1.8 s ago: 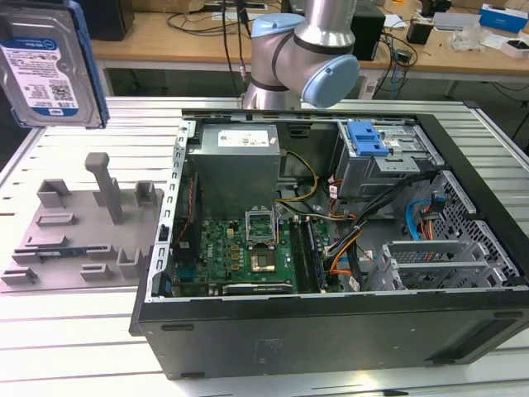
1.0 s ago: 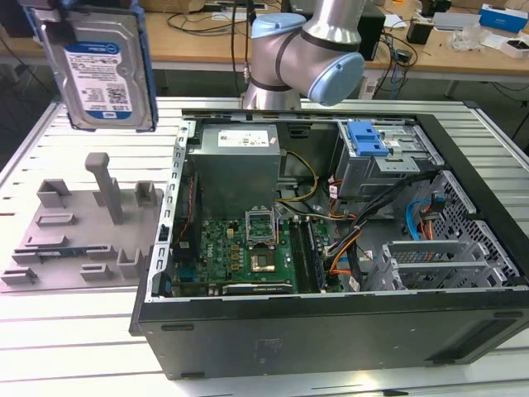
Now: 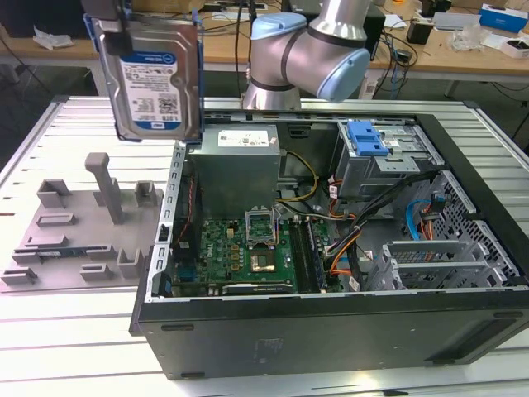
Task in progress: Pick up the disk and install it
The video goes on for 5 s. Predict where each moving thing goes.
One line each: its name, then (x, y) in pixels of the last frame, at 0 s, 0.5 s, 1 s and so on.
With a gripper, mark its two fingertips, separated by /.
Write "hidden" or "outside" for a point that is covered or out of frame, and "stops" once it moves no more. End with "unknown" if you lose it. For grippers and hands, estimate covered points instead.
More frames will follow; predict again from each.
hard disk in blue caddy: (151, 81) (171, 87) (190, 93) (224, 101) (252, 107) (277, 112) (304, 118) (331, 124) (348, 129) (355, 131) (355, 131)
gripper: (120, 72)/(116, 84) (135, 76)/(132, 89) (160, 82)/(158, 95) (192, 86)/(192, 100) (215, 89)/(216, 102) (244, 92)/(247, 106) (270, 95)/(274, 109) (303, 100)/(309, 115) (324, 104)/(331, 120) stops

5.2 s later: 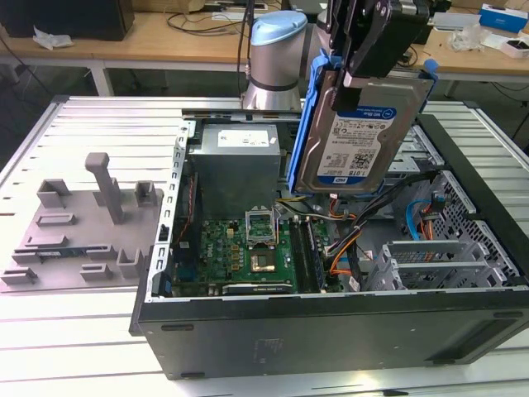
hard disk in blue caddy: (355, 131) (356, 130) (358, 129) (360, 131) (364, 139) (369, 148) (372, 156) (379, 164) (387, 170) (390, 172) (395, 175)
gripper: (324, 105)/(332, 120) (324, 105)/(332, 120) (325, 103)/(333, 119) (326, 107)/(333, 124) (330, 116)/(338, 134) (333, 122)/(340, 140) (336, 131)/(344, 150) (344, 139)/(352, 159) (352, 142)/(360, 163) stops

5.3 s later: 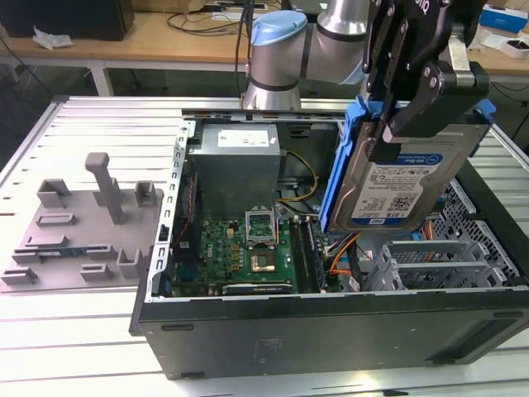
hard disk in blue caddy: (398, 176) (412, 179) (425, 181) (445, 183) (463, 185) (477, 187) (478, 190) (480, 193) (480, 197) (479, 201) (479, 205)
gripper: (361, 145)/(370, 166) (372, 148)/(381, 170) (393, 148)/(403, 169) (411, 148)/(422, 169) (436, 148)/(449, 169) (449, 149)/(462, 170) (452, 152)/(465, 173) (452, 155)/(465, 176) (452, 157)/(465, 178) (452, 163)/(465, 184) (453, 167)/(466, 188)

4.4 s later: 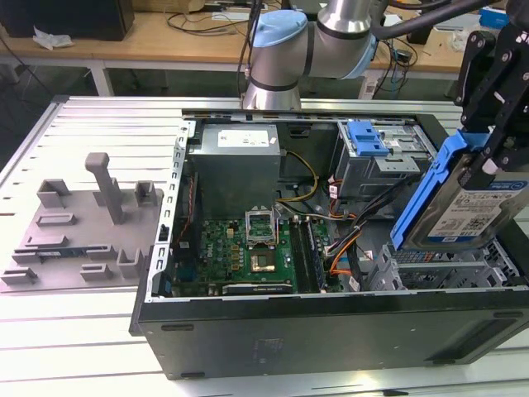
hard disk in blue caddy: (479, 200) (479, 204) (477, 208) (473, 213) (469, 218) (462, 226) (454, 235) (446, 245) (420, 275) (414, 281) (414, 281)
gripper: (452, 161)/(465, 182) (452, 167)/(466, 188) (453, 169)/(466, 190) (450, 176)/(462, 197) (447, 182)/(459, 203) (444, 189)/(456, 210) (441, 200)/(452, 221) (439, 211)/(450, 233) (434, 203)/(456, 244) stops

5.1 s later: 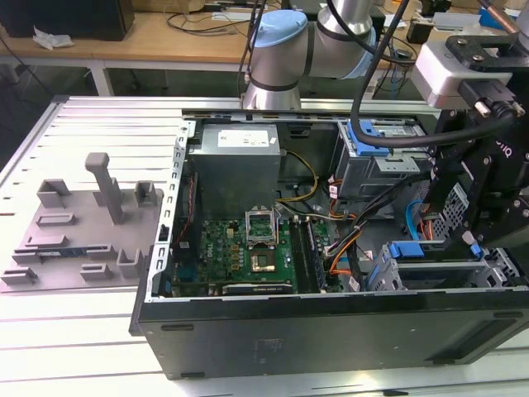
gripper: (434, 203)/(456, 244) (434, 203)/(456, 244) (433, 201)/(455, 242) (426, 189)/(447, 226) (421, 183)/(443, 217) (423, 188)/(442, 213) (418, 177)/(434, 194) (437, 168)/(454, 184) (443, 170)/(460, 185) (441, 172)/(456, 187) (439, 171)/(454, 184)

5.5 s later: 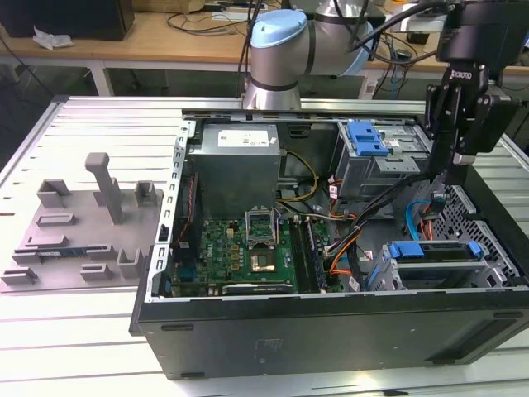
gripper: (439, 169)/(452, 180) (447, 172)/(460, 183) (450, 177)/(464, 188) (446, 176)/(458, 186) (444, 180)/(456, 190) (444, 184)/(456, 193) (443, 185)/(455, 194) (440, 187)/(453, 196) (442, 190)/(455, 199) (442, 191)/(452, 198) (443, 191)/(450, 196)

